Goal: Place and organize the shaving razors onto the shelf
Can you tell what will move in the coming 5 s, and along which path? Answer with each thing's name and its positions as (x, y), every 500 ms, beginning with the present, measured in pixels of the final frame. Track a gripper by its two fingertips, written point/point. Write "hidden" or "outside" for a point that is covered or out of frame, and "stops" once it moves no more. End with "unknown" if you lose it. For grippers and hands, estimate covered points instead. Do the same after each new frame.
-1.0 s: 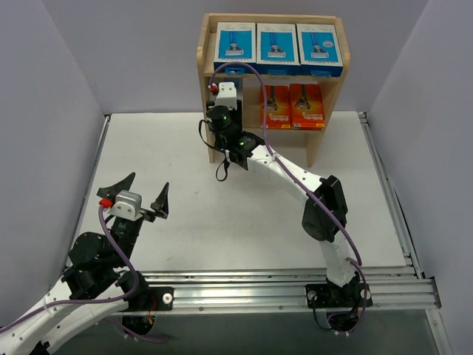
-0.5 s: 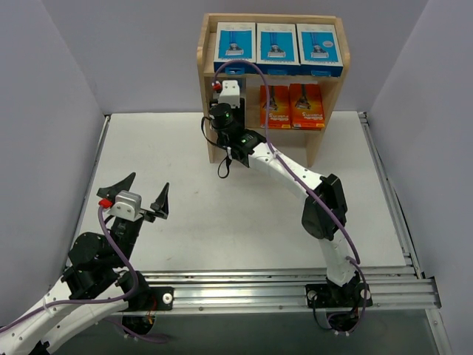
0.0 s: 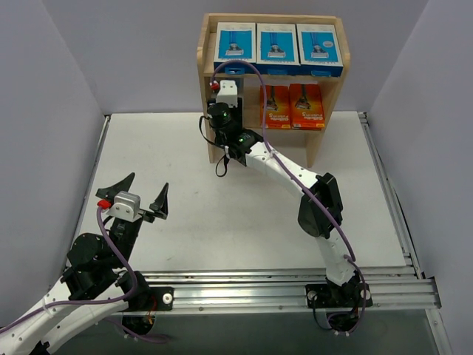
robot's right gripper: (219, 111)/(230, 111) (218, 111)/(233, 111) (217, 111)/(235, 111) (218, 113)/(236, 112) (225, 109)/(247, 109) (249, 117)/(255, 118) (256, 131)/(260, 133) (248, 127)/(253, 131) (243, 121)/(248, 125) (241, 116)/(246, 120) (241, 116)/(244, 119)

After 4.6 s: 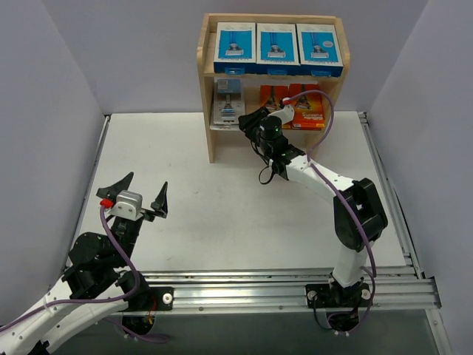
robot's left gripper: (134, 172)/(167, 181) (135, 172)/(168, 182) (135, 172)/(168, 182) (136, 172)/(169, 182) (136, 172)/(169, 182) (136, 172)/(169, 182) (138, 172)/(171, 182) (140, 171)/(173, 181) (155, 178)/(184, 188) (153, 183)/(183, 192) (152, 183)/(182, 192)
robot's right gripper: (241, 117)/(245, 120) (241, 116)/(243, 118) (241, 116)/(241, 116) (239, 116)/(240, 117) (237, 116)/(238, 118) (236, 117)/(239, 120) (236, 115)/(245, 123) (250, 123)/(266, 133) (306, 157)/(330, 164) (317, 175)/(345, 180) (306, 178)/(334, 184)

